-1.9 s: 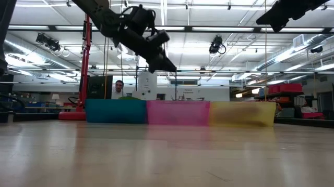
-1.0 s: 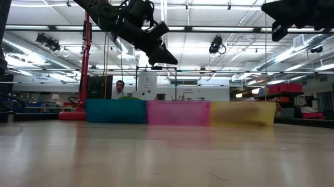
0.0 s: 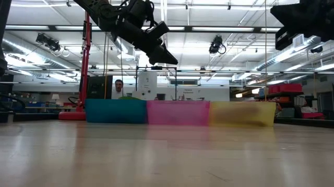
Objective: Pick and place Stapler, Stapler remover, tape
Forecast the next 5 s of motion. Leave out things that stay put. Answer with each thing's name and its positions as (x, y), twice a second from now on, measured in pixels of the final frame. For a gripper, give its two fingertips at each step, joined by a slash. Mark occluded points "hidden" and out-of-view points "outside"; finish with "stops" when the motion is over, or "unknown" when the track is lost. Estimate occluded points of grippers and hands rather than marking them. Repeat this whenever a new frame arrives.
robot's right gripper: (272, 11)/(272, 11) (272, 14)/(272, 14) (271, 14)/(271, 14) (269, 21)/(268, 21) (269, 17)/(269, 17) (268, 22)/(268, 22) (268, 40)/(268, 40) (267, 52)/(267, 52) (262, 60)/(261, 60) stops

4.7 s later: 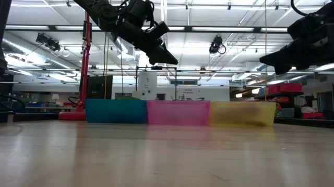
robot's left gripper: (177, 61)/(178, 62) (177, 61)/(178, 62) (177, 61)/(178, 62) (177, 61)/(178, 62) (177, 61)/(178, 62) (180, 53)/(180, 54) (180, 5)/(181, 2) outside outside outside outside
robot's right gripper: (261, 60)/(261, 61) (262, 55)/(262, 55) (264, 47)/(263, 47) stops

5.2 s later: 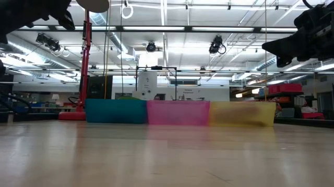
robot's left gripper: outside outside outside (79, 13)/(74, 9) (82, 35)/(78, 31) (81, 41)/(77, 38) (81, 39)/(76, 36) stops

